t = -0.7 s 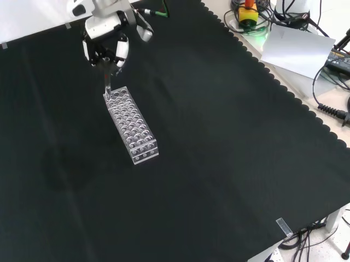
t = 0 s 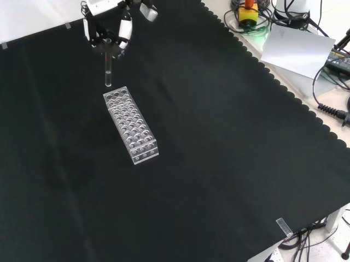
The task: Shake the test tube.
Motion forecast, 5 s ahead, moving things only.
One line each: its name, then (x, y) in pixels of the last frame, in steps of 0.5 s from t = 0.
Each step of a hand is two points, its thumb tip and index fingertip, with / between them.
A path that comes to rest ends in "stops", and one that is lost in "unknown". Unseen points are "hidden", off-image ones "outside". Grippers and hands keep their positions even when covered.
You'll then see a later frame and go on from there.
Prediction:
clear glass test tube: (108, 63) (111, 60) (115, 57) (115, 48) (109, 23) (111, 34) (115, 43) (118, 50) (118, 51) (114, 42) (113, 42)
black and white robot hand: (113, 50)/(104, 49) (116, 47)/(108, 46) (119, 43)/(111, 42) (119, 35)/(111, 34) (114, 13)/(106, 11) (116, 22)/(108, 21) (120, 30)/(111, 29) (123, 36)/(114, 35) (123, 37)/(114, 36) (119, 29)/(110, 29) (118, 30)/(109, 29)

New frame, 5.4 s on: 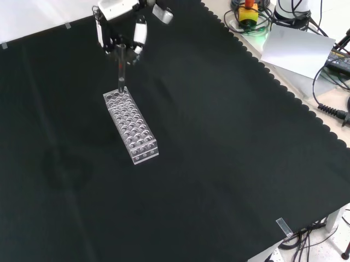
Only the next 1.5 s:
clear glass test tube: (121, 69) (116, 56) (110, 43) (106, 33)
black and white robot hand: (126, 55)/(118, 54) (121, 43)/(112, 42) (115, 31)/(107, 30) (111, 22)/(102, 21)

